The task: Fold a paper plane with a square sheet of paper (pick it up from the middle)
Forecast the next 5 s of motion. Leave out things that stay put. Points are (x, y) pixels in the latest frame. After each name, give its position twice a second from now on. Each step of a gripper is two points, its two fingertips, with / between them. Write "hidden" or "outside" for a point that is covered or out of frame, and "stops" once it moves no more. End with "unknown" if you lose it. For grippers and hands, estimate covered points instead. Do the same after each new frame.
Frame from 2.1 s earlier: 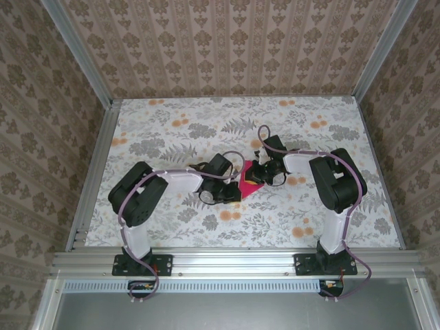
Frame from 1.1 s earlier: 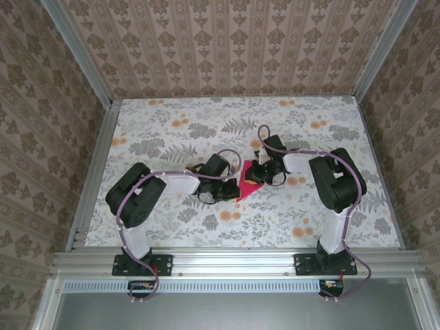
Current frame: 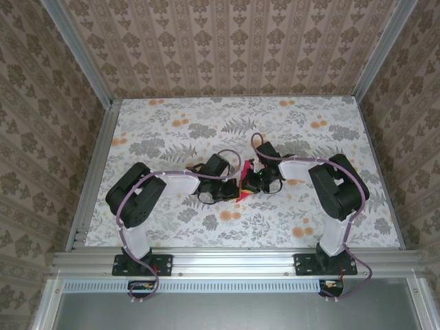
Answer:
pink folded paper: (250, 179) (249, 179) (249, 179) (249, 179) (249, 179) (248, 179) (247, 178) (239, 164) (229, 152) stops
robot's left gripper: (238, 197)/(238, 197) (238, 198)/(238, 198) (238, 198)/(238, 198) (237, 199)/(237, 199) (233, 190)/(240, 189) (202, 179)/(219, 170) (201, 178)/(217, 167) (197, 170)/(209, 158) (214, 164)/(223, 154) (221, 158)/(225, 154) (222, 156)/(223, 155)
robot's right gripper: (241, 190)/(242, 191) (242, 188)/(242, 188) (246, 177)/(247, 177) (255, 158)/(256, 159) (260, 149)/(269, 154) (245, 171)/(253, 177) (244, 173)/(248, 176) (238, 159)/(239, 159) (227, 142)/(227, 143) stops

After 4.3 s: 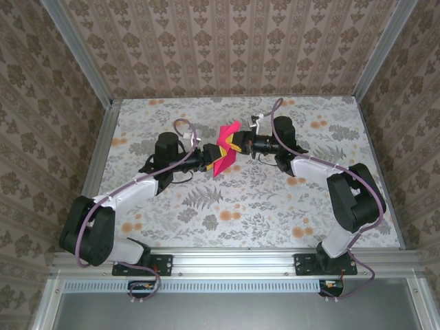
pink folded paper: (225, 148) (227, 151) (223, 153) (203, 152) (197, 159) (209, 167) (208, 170) (209, 169) (209, 169) (212, 171) (218, 175)
robot's left gripper: (220, 159)/(225, 153) (222, 157)/(224, 155) (218, 158)/(218, 158) (198, 158)/(198, 158) (188, 160)/(189, 161) (204, 169)/(209, 172) (201, 162)/(218, 164) (162, 177)/(181, 166) (160, 183)/(176, 170) (165, 184)/(181, 170) (184, 185)/(198, 174)
robot's right gripper: (226, 141)/(226, 142) (226, 143)/(226, 144) (240, 139)/(245, 146) (265, 151)/(280, 157) (277, 156)/(295, 163) (279, 157)/(295, 165) (273, 160)/(288, 167) (214, 173)/(224, 172) (203, 180)/(211, 179) (212, 180)/(221, 179) (222, 189)/(231, 189)

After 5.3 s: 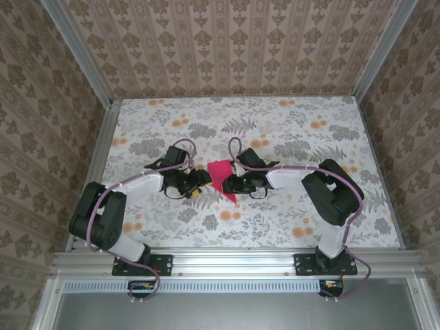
robot's left gripper: (201, 191)/(210, 183) (208, 190)/(214, 185) (211, 186)/(216, 182) (217, 181)/(218, 181) (219, 181)/(220, 181) (219, 181)/(219, 181) (218, 182)/(220, 181) (213, 183)/(216, 180) (206, 178)/(218, 168) (208, 179)/(217, 173) (216, 177)/(221, 174)
robot's right gripper: (225, 190)/(233, 190) (225, 190)/(233, 190) (226, 189)/(233, 190) (225, 189)/(234, 189) (232, 190)/(241, 185) (221, 197)/(230, 189) (222, 193)/(226, 190) (223, 194)/(225, 192) (226, 191)/(227, 190) (228, 189)/(229, 189) (230, 188)/(231, 188)

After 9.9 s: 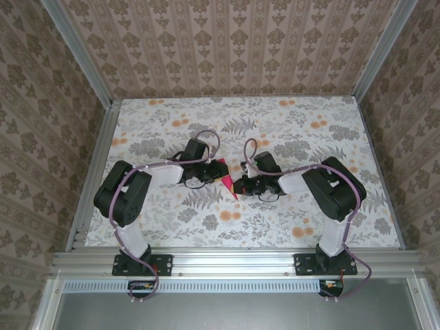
robot's right gripper: (232, 190)/(232, 190) (232, 190)/(232, 190) (232, 190)/(232, 190) (232, 190)/(232, 190) (231, 189)/(232, 190) (232, 191)/(233, 192) (233, 194)/(235, 195) (235, 198)/(235, 198) (235, 192)/(237, 192) (228, 195)/(230, 196) (230, 200)/(232, 200)

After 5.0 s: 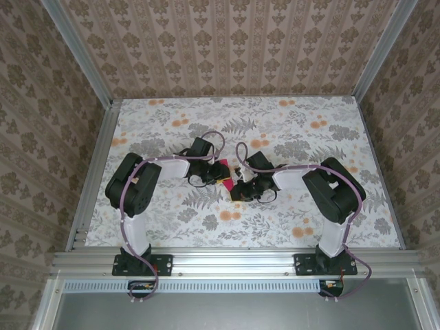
robot's left gripper: (225, 179)/(229, 177) (225, 179)/(229, 177) (225, 179)/(229, 177) (218, 165)/(223, 163) (217, 163)/(222, 162) (219, 165)/(224, 163) (219, 164)/(224, 163) (219, 165)/(222, 164) (220, 165)/(224, 164) (221, 165)/(225, 164) (221, 159)/(226, 158)
robot's right gripper: (230, 200)/(232, 200) (226, 191)/(228, 191) (229, 195)/(230, 196) (230, 195)/(231, 195) (230, 195)/(231, 195) (230, 195)/(231, 195) (230, 195)/(231, 195) (230, 195)/(231, 195) (227, 178)/(228, 179) stops

